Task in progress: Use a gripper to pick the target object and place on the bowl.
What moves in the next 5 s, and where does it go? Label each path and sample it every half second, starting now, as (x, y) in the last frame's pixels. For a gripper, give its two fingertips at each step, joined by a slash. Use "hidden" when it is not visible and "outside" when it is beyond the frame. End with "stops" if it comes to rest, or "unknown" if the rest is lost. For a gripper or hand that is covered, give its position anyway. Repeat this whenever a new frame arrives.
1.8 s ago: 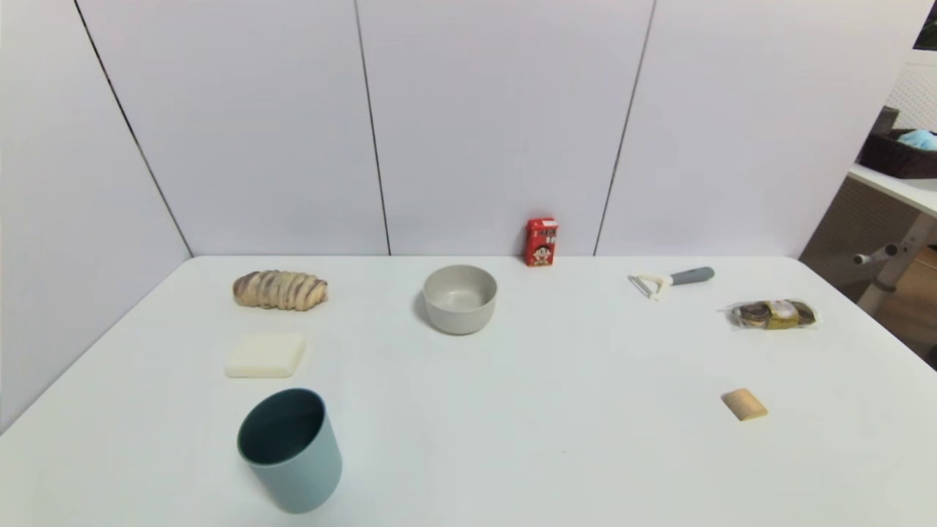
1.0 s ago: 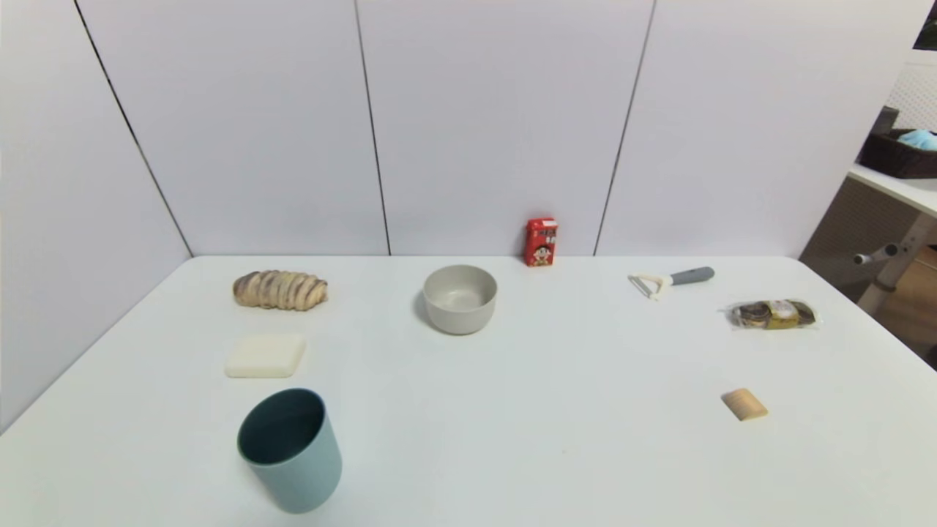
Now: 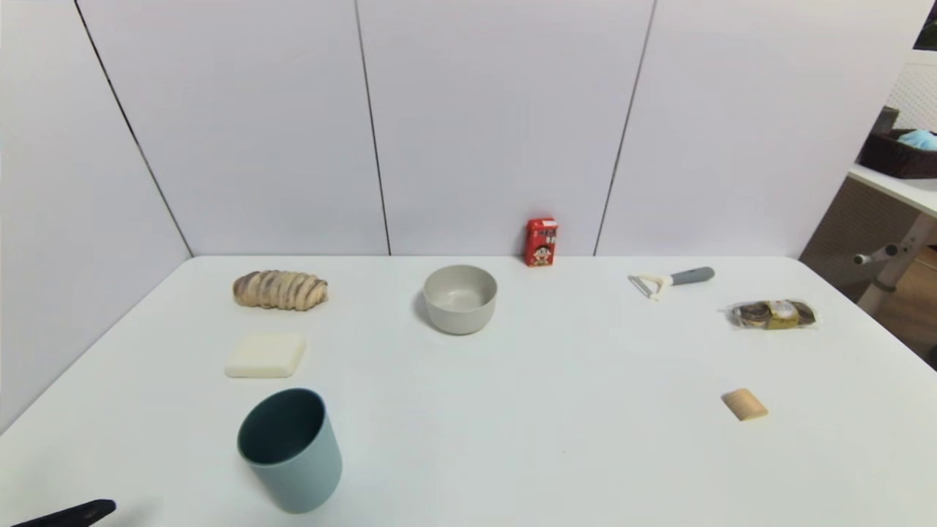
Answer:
teal cup: (291, 449) (291, 449) (291, 449) (291, 449) (291, 449) (291, 449) (291, 449) (289, 448) (288, 446) (302, 385) (341, 315)
black gripper: (116, 505)/(176, 526) (167, 476)/(224, 517) (218, 446)/(273, 507) (249, 423)/(301, 494) (255, 416)/(309, 483) (269, 410)/(324, 476) (289, 401)/(342, 466) (293, 404)/(341, 459) (295, 404)/(340, 453) (310, 349)/(354, 392) (347, 288)/(390, 322)

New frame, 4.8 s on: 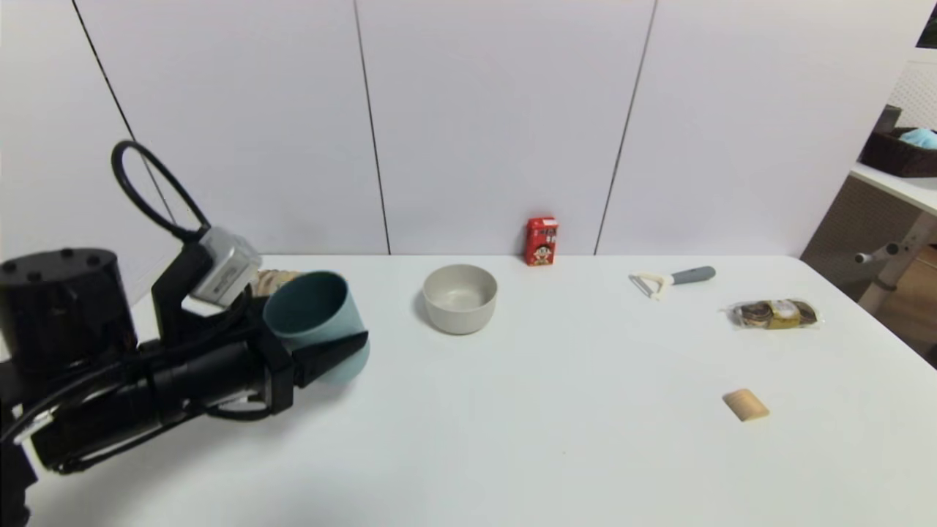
teal cup: (318, 326) (377, 299) (436, 271) (480, 250) (469, 259) (464, 267) (467, 273) (471, 278) stops
black gripper: (326, 296)/(369, 334) (379, 275)/(422, 305) (431, 255)/(475, 276) (470, 240)/(514, 255) (458, 248)/(502, 263) (452, 256)/(496, 272) (448, 257)/(496, 275) (442, 255)/(497, 278) (417, 261)/(474, 292) (313, 303)/(367, 358) (87, 367)/(161, 441)

